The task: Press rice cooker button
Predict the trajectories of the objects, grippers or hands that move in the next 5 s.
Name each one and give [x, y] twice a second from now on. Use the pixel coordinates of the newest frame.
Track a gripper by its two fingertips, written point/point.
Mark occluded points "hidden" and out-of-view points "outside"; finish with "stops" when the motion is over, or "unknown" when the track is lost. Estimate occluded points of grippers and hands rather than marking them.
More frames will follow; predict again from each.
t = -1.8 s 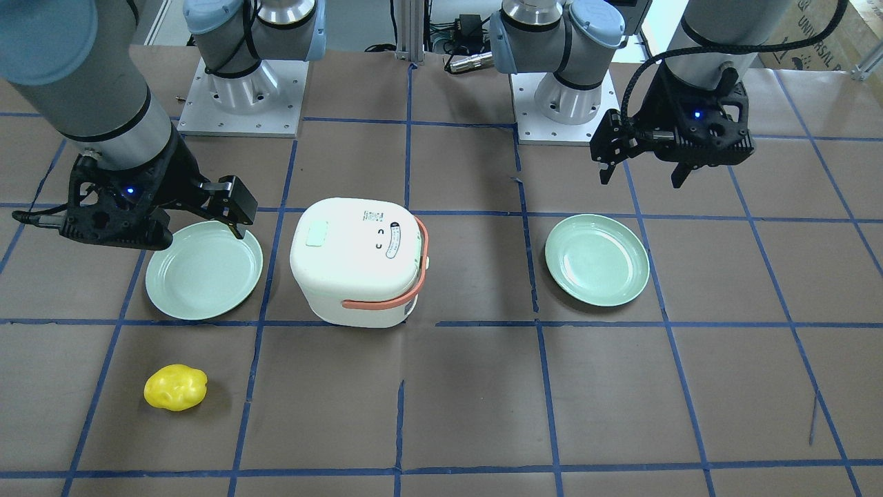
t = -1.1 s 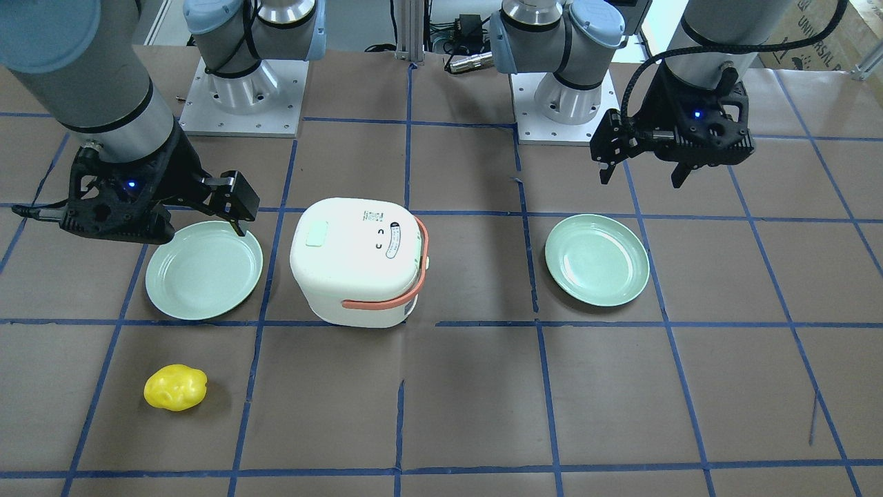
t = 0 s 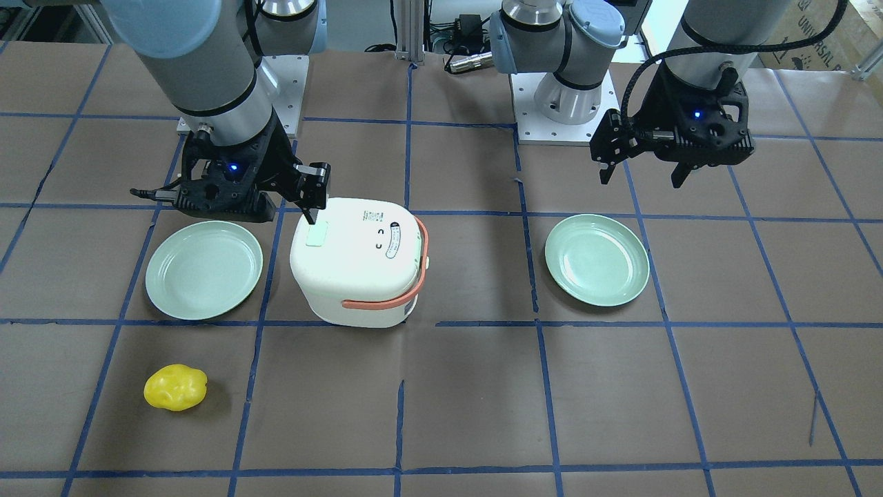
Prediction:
robot's right gripper: [315, 215]/[267, 213] [308, 228]/[305, 228] [313, 232]/[311, 232] [319, 231]/[317, 231] [317, 233]/[315, 233] [318, 240]/[316, 240] stops

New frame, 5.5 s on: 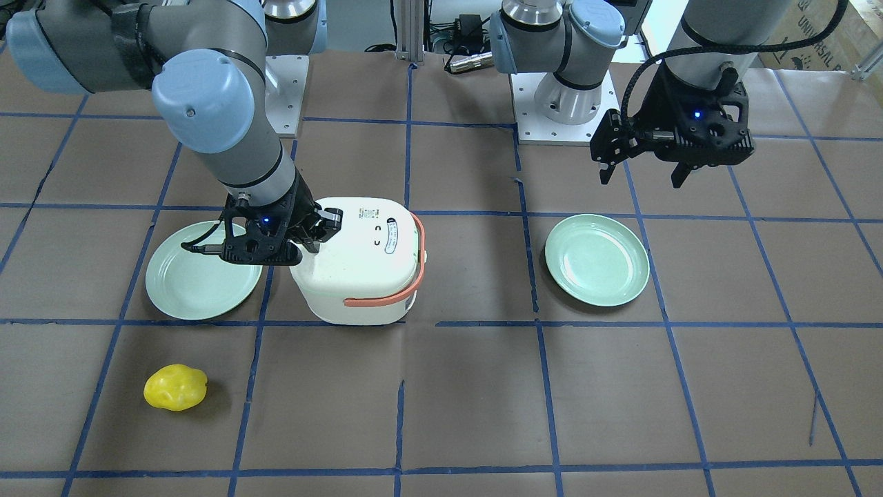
robot's right gripper: [315, 245]/[313, 245] [314, 246]/[311, 246] [314, 243]/[311, 243] [314, 241]/[311, 241] [315, 242]/[312, 242] [314, 242]/[312, 242] [314, 236]/[312, 236] [316, 234]/[313, 234] [314, 236]/[312, 236] [314, 235]/[310, 235] [308, 238]/[275, 235]

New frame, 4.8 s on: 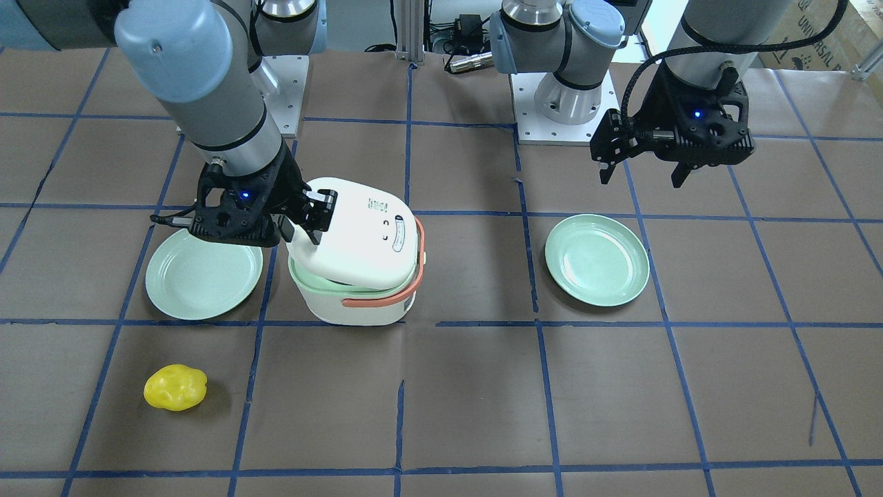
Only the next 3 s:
robot's right gripper: [311, 236]/[300, 236] [304, 233]/[235, 229] [288, 236]/[216, 234] [285, 236]/[213, 234] [273, 230]/[201, 227] [272, 206]/[201, 203] [274, 202]/[204, 199]

